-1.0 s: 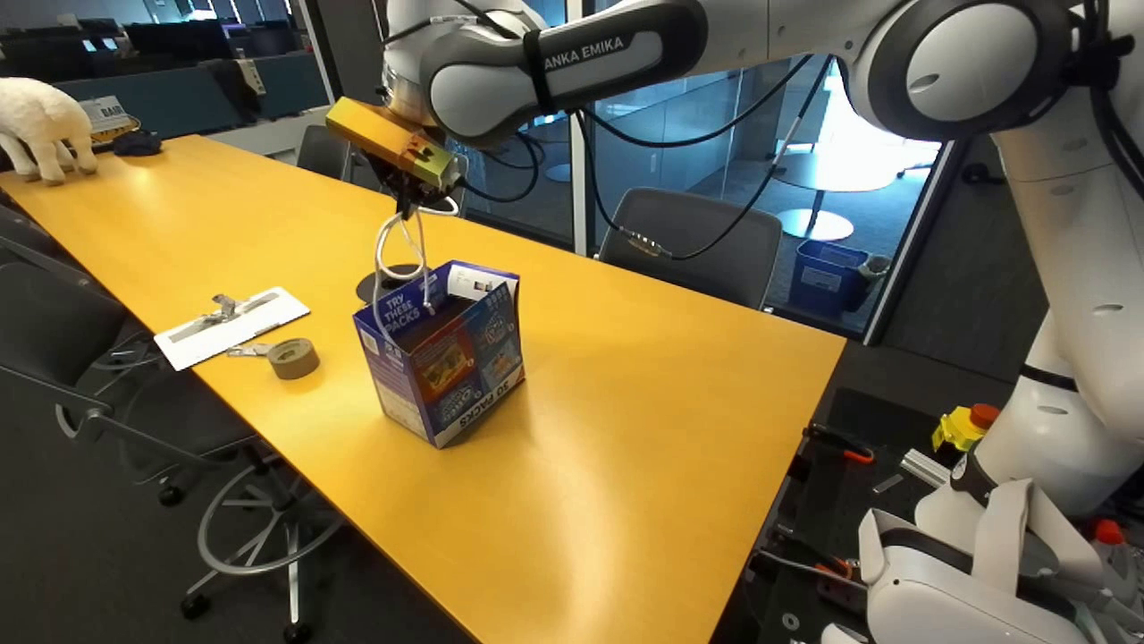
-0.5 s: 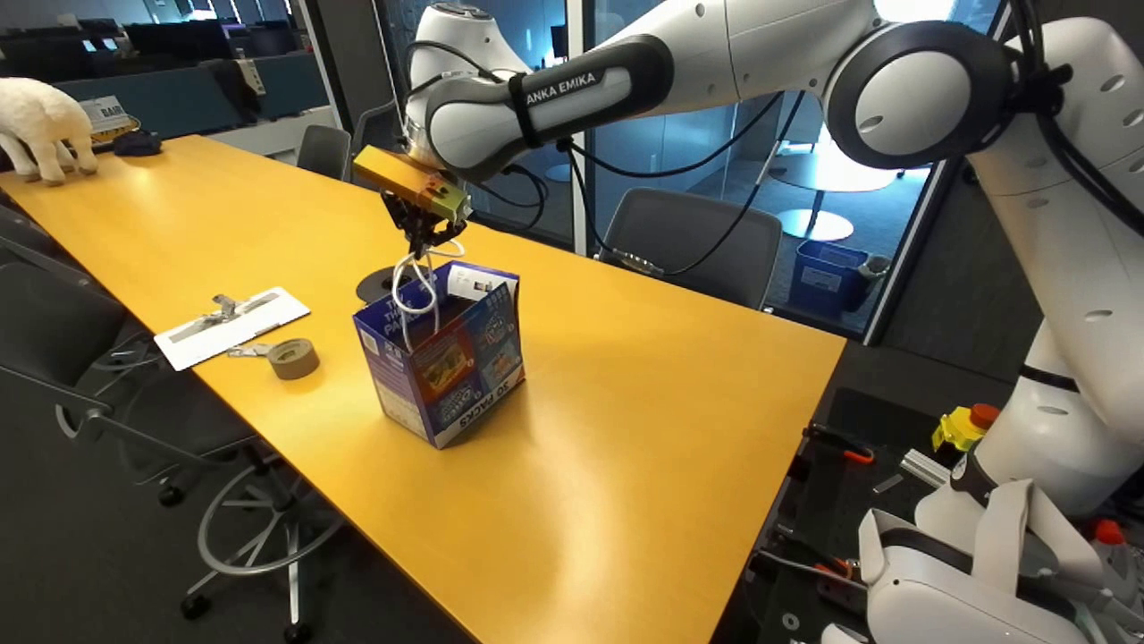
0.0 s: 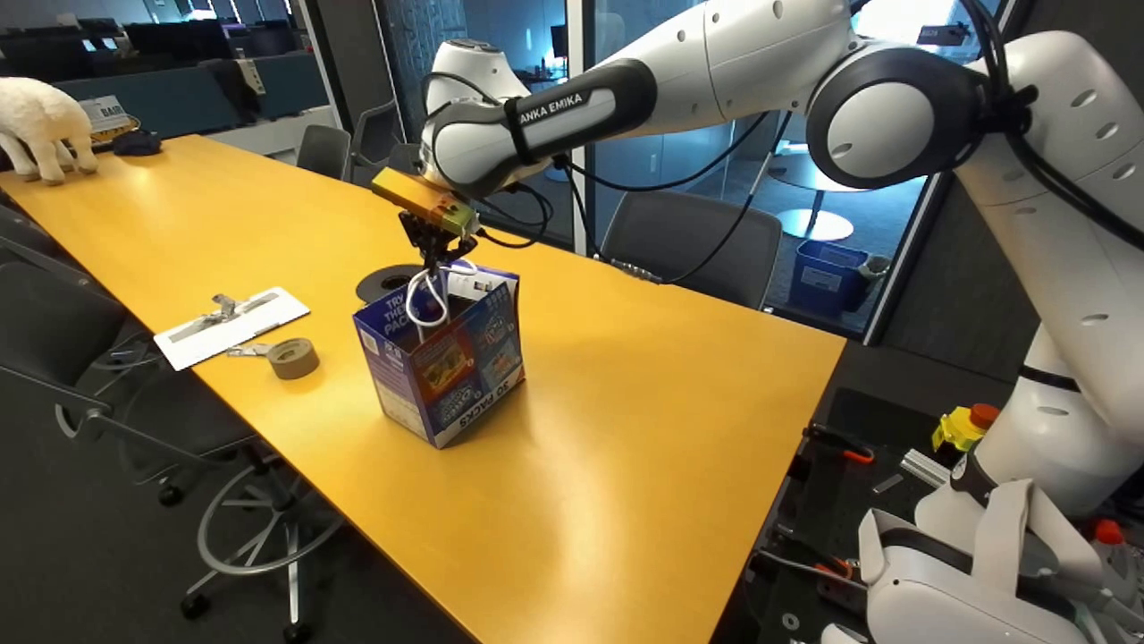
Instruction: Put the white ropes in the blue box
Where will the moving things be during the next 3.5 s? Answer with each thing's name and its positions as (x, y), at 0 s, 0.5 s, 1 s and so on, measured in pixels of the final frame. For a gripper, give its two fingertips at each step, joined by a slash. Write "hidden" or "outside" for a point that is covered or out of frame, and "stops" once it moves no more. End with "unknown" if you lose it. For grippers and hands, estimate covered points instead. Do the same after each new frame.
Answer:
gripper: (433, 274)/(429, 272) (440, 282)/(435, 279) (454, 294)/(422, 281) (511, 269)/(457, 268) (597, 235)/(546, 254) (674, 204)/(625, 229) (763, 205)/(717, 230) (842, 180)/(808, 204)

